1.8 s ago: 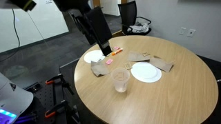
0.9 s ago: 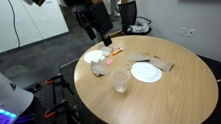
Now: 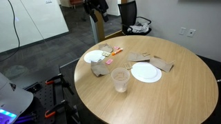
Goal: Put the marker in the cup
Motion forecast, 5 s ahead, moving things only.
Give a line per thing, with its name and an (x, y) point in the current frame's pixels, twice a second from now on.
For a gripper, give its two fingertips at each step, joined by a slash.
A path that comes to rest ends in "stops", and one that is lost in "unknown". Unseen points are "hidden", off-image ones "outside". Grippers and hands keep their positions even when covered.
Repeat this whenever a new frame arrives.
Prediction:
orange and white marker: (117, 52) (117, 52) (117, 52) (117, 52) (117, 52) (117, 52) (117, 52) (117, 52) (118, 49) (118, 43) (116, 35)
gripper: (107, 21)/(97, 22) (107, 24)/(99, 23) (112, 28)/(104, 27) (118, 34)/(110, 33) (121, 40)/(113, 38) (121, 46)/(114, 44) (122, 50)/(115, 47) (120, 52)/(117, 50) (120, 51)/(119, 50) (121, 42)/(120, 41) (119, 34)/(117, 33)

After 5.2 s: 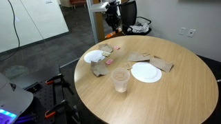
orange and white marker: (114, 33) (113, 33) (119, 34) (122, 34) (123, 34) (123, 31) (121, 30) (123, 34) (120, 42) (115, 50) (114, 59)
gripper: (117, 33)/(115, 32) (117, 33)/(115, 33) (121, 34)/(119, 34) (125, 34)/(124, 34) (127, 34)/(127, 33) (124, 31)/(126, 30) (121, 30)/(124, 29) (123, 35)/(126, 34) (119, 41)/(123, 40) (113, 52)/(117, 51) (113, 61)/(117, 60)

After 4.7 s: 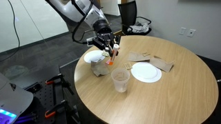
orange and white marker: (114, 55) (115, 63) (119, 65) (122, 67) (123, 69) (123, 73) (123, 79) (122, 80) stops
gripper: (112, 56)/(117, 55) (113, 64)/(118, 63) (118, 66)/(122, 65) (121, 67)/(125, 66) (122, 69)/(126, 69) (123, 72)/(126, 71) (121, 74)/(127, 72) (119, 69)/(134, 64) (118, 61)/(134, 55) (113, 57)/(130, 51) (113, 51)/(131, 46)

